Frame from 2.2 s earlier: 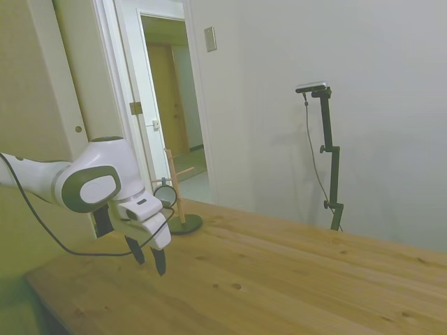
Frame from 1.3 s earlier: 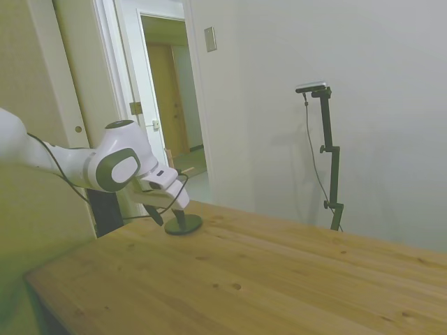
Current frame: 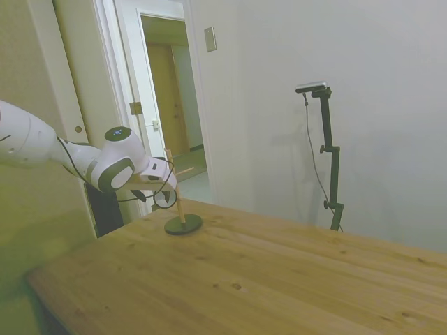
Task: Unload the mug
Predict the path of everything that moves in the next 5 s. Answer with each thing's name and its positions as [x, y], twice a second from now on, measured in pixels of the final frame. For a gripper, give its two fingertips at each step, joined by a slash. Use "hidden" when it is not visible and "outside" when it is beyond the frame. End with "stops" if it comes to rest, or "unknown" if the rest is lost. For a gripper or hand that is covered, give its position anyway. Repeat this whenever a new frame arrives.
blue enamel mug: [165, 195] [165, 195] [165, 195] [165, 195] [163, 195] [162, 194] [160, 192] [157, 191] [153, 191] [148, 190] [147, 190]
gripper: [169, 201]/[148, 200] [169, 199]/[149, 199] [170, 199]/[149, 200] [165, 198]/[149, 199] [160, 198]/[153, 198] [155, 198]/[155, 198] [152, 192]/[152, 192] [150, 193]/[150, 193] [144, 191]/[144, 191] [138, 190]/[138, 190] [136, 190]/[136, 190]

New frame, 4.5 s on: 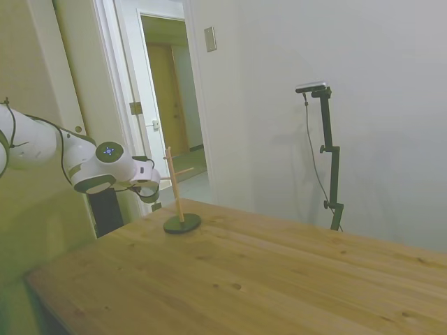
blue enamel mug: [148, 191] [147, 190] [147, 190] [146, 190] [146, 190] [146, 190] [143, 193] [141, 198] [140, 203] [150, 208] [159, 216]
gripper: [139, 190]/[139, 190] [136, 190]/[136, 190] [136, 190]/[136, 190] [136, 190]/[136, 190] [136, 190]/[136, 190] [136, 190]/[136, 190] [129, 190]/[129, 190] [123, 194]/[123, 194] [129, 203]/[129, 203] [140, 207]/[140, 207] [149, 215]/[149, 215]

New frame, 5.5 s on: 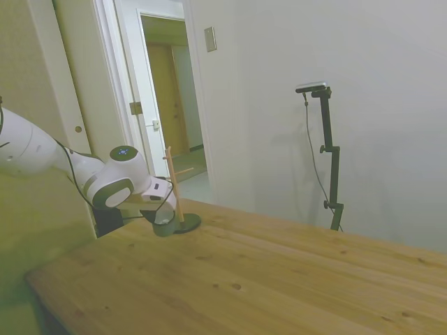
blue enamel mug: [163, 222] [166, 224] [168, 227] [174, 230] [180, 234] [190, 240] [202, 249] [211, 254] [213, 259] stops
gripper: [153, 221]/[153, 221] [155, 222]/[155, 222] [157, 225]/[157, 225] [162, 228]/[162, 228] [169, 231]/[169, 231] [179, 238]/[179, 238] [190, 247]/[190, 247] [201, 254]/[201, 254] [202, 258]/[202, 258] [200, 259]/[200, 259] [209, 244]/[197, 244]

